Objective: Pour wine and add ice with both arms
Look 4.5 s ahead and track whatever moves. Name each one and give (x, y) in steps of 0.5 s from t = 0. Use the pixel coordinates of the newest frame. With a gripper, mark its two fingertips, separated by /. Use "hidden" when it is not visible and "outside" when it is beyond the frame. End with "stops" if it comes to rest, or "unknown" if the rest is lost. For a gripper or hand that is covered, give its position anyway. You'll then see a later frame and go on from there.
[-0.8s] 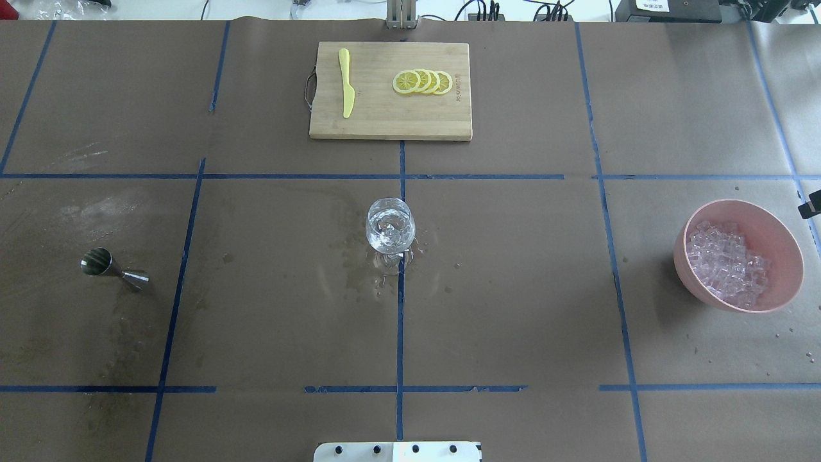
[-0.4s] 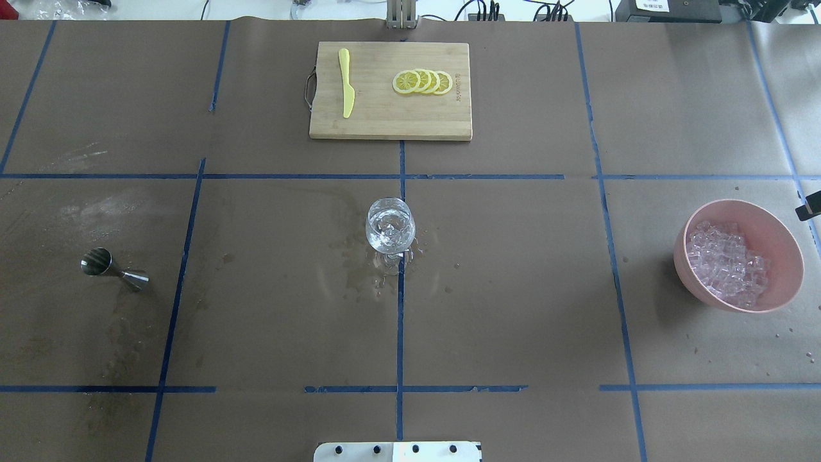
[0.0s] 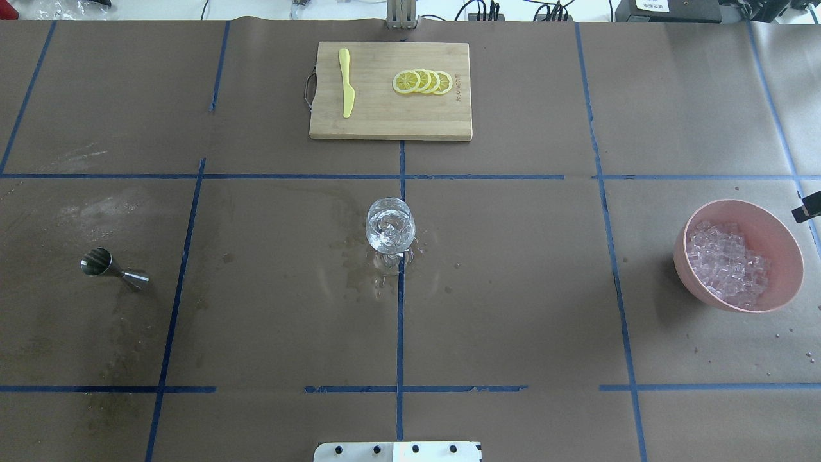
robot's right gripper: (798, 217)/outside (795, 219)/outside (789, 223)/outside (786, 223)/outside (781, 220)/outside (778, 219)/outside (776, 219)/outside (775, 219)/(820, 211) (774, 219)/(819, 210) (771, 215)/(816, 206)

